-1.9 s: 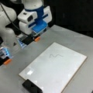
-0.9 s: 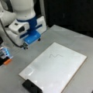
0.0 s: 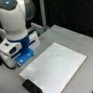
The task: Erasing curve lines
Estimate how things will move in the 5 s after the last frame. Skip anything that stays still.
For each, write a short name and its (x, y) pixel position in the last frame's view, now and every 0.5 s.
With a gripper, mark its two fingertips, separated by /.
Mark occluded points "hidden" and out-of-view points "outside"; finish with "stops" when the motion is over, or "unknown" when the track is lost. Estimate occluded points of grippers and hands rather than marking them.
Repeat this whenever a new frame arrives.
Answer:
gripper: (19, 66)/(31, 56) (20, 73)/(31, 63) (21, 79)/(32, 68) (21, 84)/(31, 73) (23, 87)/(33, 76) (25, 90)/(35, 78) (24, 91)/(35, 79) (25, 91)/(36, 81) (25, 91)/(36, 82) outside/(37, 84) outside/(37, 84)

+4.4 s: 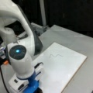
black whiteboard eraser: (33, 87) (33, 87) (33, 87) (33, 88) (33, 88) (34, 87) (34, 80) (36, 70) (40, 61) (42, 59) (44, 57)
gripper: outside/(37, 83) outside/(37, 84) outside/(37, 84) outside/(38, 83) (30, 91)/(36, 85) (30, 91)/(37, 85) (29, 81)/(36, 75) (31, 71)/(38, 66) (35, 61)/(42, 57) (38, 58)/(45, 55) (40, 56)/(47, 54)

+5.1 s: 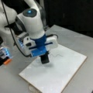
black whiteboard eraser: (44, 57) (47, 55) (48, 54) (48, 53) (48, 54) (48, 57) (48, 57) (49, 57) (51, 57) (55, 56) (59, 56)
gripper: (40, 56)/(47, 54) (44, 54)/(51, 53) (46, 53)/(52, 51) (45, 51)/(52, 50) (45, 52)/(51, 51) (45, 55)/(52, 54) (45, 56)/(51, 54) (45, 56)/(52, 54) (48, 55)/(54, 54) (52, 55)/(58, 53) (56, 55)/(62, 53)

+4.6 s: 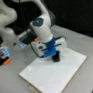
black whiteboard eraser: (55, 56) (60, 56) (64, 57) (68, 56) (68, 56) (63, 57) (58, 54) (52, 53) (46, 54) (39, 58) (32, 65)
gripper: (52, 55)/(59, 53) (57, 56)/(63, 53) (61, 56)/(67, 54) (64, 55)/(71, 53) (65, 55)/(71, 53) (61, 56)/(67, 54) (54, 54)/(61, 52) (48, 52)/(55, 50) (42, 53)/(48, 50) (36, 57)/(43, 54) (26, 65)/(33, 60)

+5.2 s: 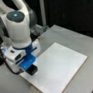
black whiteboard eraser: (29, 68) (30, 74) (31, 79) (31, 80) (32, 83) (33, 84) (34, 86) (35, 87) (35, 87) stops
gripper: (24, 69)/(30, 63) (24, 76)/(30, 69) (25, 82)/(31, 75) (26, 82)/(32, 75) (27, 85)/(33, 78) (29, 87)/(35, 80) (30, 87)/(36, 81) (30, 88)/(36, 82) (30, 88)/(36, 82) (29, 90)/(38, 81) (28, 91)/(39, 80)

